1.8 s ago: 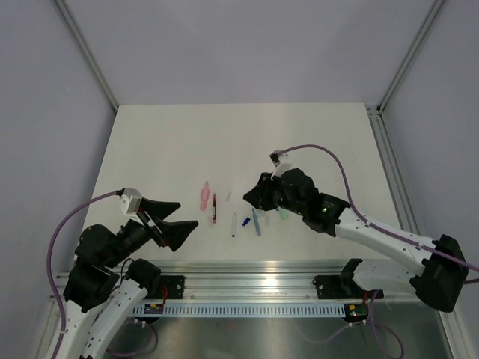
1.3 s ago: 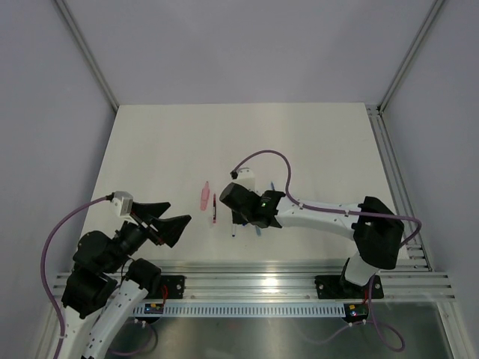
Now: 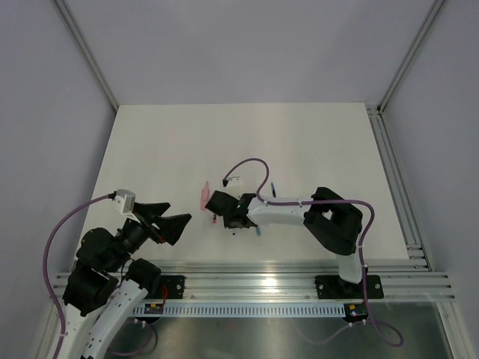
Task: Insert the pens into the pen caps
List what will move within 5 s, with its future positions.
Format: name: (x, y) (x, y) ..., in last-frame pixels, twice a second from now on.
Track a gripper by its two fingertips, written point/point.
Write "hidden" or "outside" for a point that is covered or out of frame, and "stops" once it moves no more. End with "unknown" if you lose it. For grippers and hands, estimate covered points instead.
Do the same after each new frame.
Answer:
thin white pen: (234, 224) (232, 197) (221, 201) (217, 205) (213, 207) (210, 207) (193, 204) (185, 204) stops
robot's left gripper: (169, 204)/(190, 213) (187, 207)/(200, 215) (214, 215)/(218, 219) (217, 215)/(220, 217) (217, 214)/(220, 217) (218, 215)/(218, 215) (193, 207)/(194, 207) (190, 210)/(191, 210) stops
robot's right gripper: (234, 220)/(234, 220) (233, 194)/(233, 194) (223, 197)/(223, 197) (217, 202)/(217, 202) (214, 203)/(214, 203) (212, 206)/(215, 206) (228, 221)/(237, 220) (239, 223)/(252, 224) (236, 223)/(250, 224) (233, 218)/(244, 218) (234, 216)/(248, 217)

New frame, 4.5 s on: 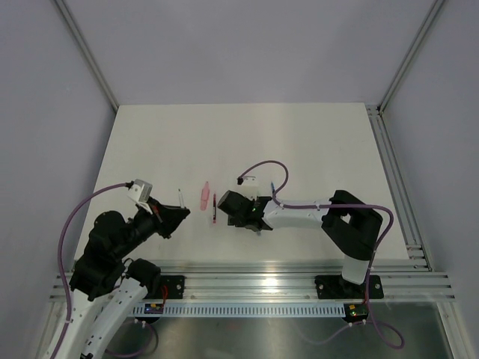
thin white pen: (182, 204) (182, 204) (182, 204) (182, 204) (183, 205) (197, 198) (210, 191) (216, 188) stops
dark blue pen cap: hidden hidden hidden hidden (242, 220) (245, 203) (245, 184) (232, 163) (221, 161) (217, 164) (216, 168)
robot's left gripper: (188, 208)/(188, 209) (188, 208)/(188, 209) (188, 208)/(189, 209) (188, 208)/(189, 209) (188, 209)/(189, 209) (194, 208)/(194, 208) (220, 192)/(220, 192) stops
robot's right gripper: (233, 218)/(244, 218) (234, 215)/(248, 216) (237, 214)/(243, 214) (240, 216)/(245, 216) (240, 217)/(242, 216) (243, 210)/(244, 210) (249, 174)/(250, 174) (231, 154)/(232, 154) (217, 156)/(218, 155) (217, 158)/(218, 157) (215, 159)/(216, 159)

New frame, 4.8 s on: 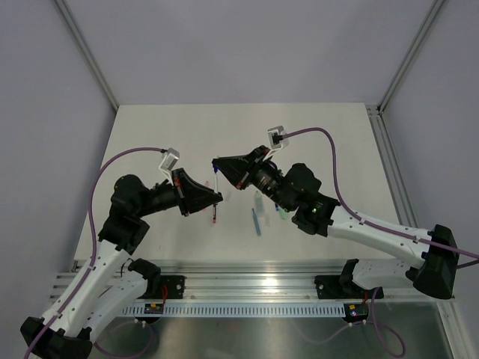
thin white pen: (216, 188) (216, 190) (216, 196) (216, 205) (216, 213) (216, 210) (215, 202) (218, 192) (226, 182) (263, 173) (290, 168)
dark blue pen cap: (216, 166) (216, 170) (217, 178) (217, 189) (217, 197) (216, 194) (214, 184) (216, 175) (225, 163) hidden hidden
robot's left gripper: (222, 195)/(222, 195) (221, 196)/(222, 196) (221, 200)/(221, 201) (221, 212)/(221, 212) (221, 220)/(221, 221) (221, 216)/(221, 216) (220, 205)/(221, 206) (220, 201)/(221, 202) (219, 193)/(224, 201) (210, 196)/(221, 210) (197, 200)/(212, 215)
robot's right gripper: (215, 159)/(216, 159) (215, 164)/(216, 164) (216, 173)/(216, 172) (216, 186)/(217, 186) (217, 196)/(217, 196) (212, 189)/(213, 189) (212, 198)/(217, 197) (213, 193)/(215, 193) (226, 179)/(227, 179) (275, 161)/(276, 161) (291, 170)/(291, 170)

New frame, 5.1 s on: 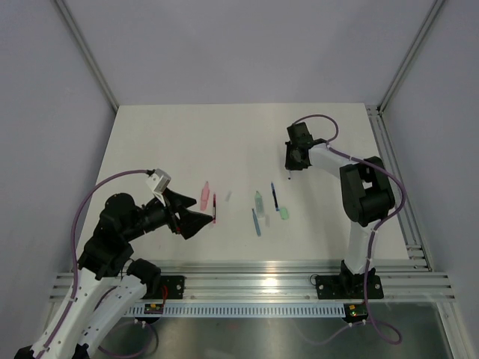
light blue pen: (256, 222) (256, 222) (256, 222) (256, 222) (256, 222) (256, 222) (255, 222) (254, 221) (243, 214) (226, 203) (212, 206)
robot's left gripper: (196, 201)/(212, 216) (195, 200)/(212, 214) (197, 200)/(214, 212) (196, 198)/(214, 209) (188, 201)/(209, 210) (188, 201)/(208, 210) (188, 201)/(208, 210) (188, 202)/(208, 211) (189, 202)/(209, 211) (204, 209)/(216, 219) (210, 212)/(217, 219)
robot's right gripper: (290, 168)/(290, 168) (288, 172)/(293, 172) (283, 162)/(291, 163) (256, 209)/(261, 208) (252, 219)/(256, 218) (253, 218)/(257, 217) (254, 218)/(257, 217) (254, 220)/(256, 220) (251, 218)/(251, 218) (229, 198)/(229, 198) (213, 203)/(213, 203)

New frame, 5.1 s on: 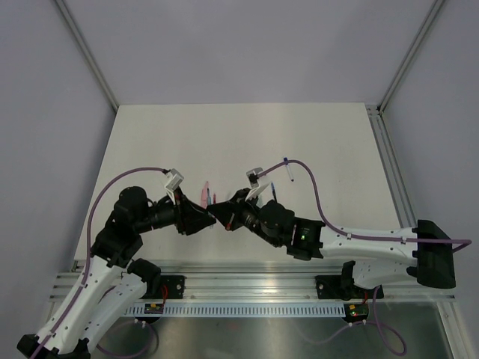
light blue pen: (210, 208) (209, 209) (193, 201) (186, 199) (181, 199) (181, 200) (183, 199) (184, 199) (185, 199) (203, 188) (223, 173)
clear pen cap: (228, 196) (228, 196) (228, 196) (228, 196) (229, 196) (231, 197) (235, 199) (240, 202) (243, 203) hidden (260, 168)
robot's left gripper: (211, 213)/(216, 219) (212, 216)/(212, 216) (198, 207)/(198, 207) (189, 204)/(190, 205) (186, 205)/(187, 206) (186, 206)/(187, 206) (188, 205)/(188, 206) (189, 205)/(190, 206) (190, 205)/(190, 206) (207, 198)/(208, 199) (230, 179)/(230, 180)
robot's right gripper: (210, 206)/(210, 206) (208, 207)/(210, 207) (232, 196)/(237, 195) (228, 188)/(237, 188) (226, 191)/(233, 191) (230, 196)/(233, 196) (243, 203)/(246, 202) (243, 203)/(248, 202) (244, 200)/(244, 200) (248, 189)/(248, 189) (262, 165)/(262, 165)

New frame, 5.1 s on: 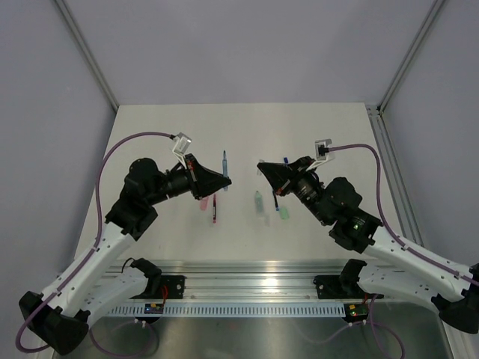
light blue pen: (225, 171) (229, 177) (230, 178) (229, 178) (229, 178) (229, 178) (229, 178) (230, 180) (230, 187) (228, 203) (226, 214)
clear pen cap: (260, 168) (244, 145) (230, 147) (230, 150) (232, 150) (234, 147) (230, 152) (231, 160) (231, 169) (229, 186) (228, 197)
robot's left gripper: (230, 179)/(230, 180) (233, 186)/(234, 186) (234, 187)/(234, 187) (234, 187)/(234, 187) (234, 187)/(234, 187) (234, 187)/(234, 187) (234, 187)/(234, 187) (234, 189)/(234, 189) (234, 195)/(234, 195) (231, 210)/(231, 211) (229, 221)/(229, 221)
robot's right gripper: (261, 163)/(261, 163) (245, 141)/(245, 141) (231, 142)/(231, 142) (231, 145)/(231, 145) (234, 149)/(234, 149) (235, 141)/(235, 141) (231, 148)/(231, 148) (232, 156)/(232, 156) (232, 166)/(232, 166) (229, 184)/(229, 184) (228, 197)/(228, 197)

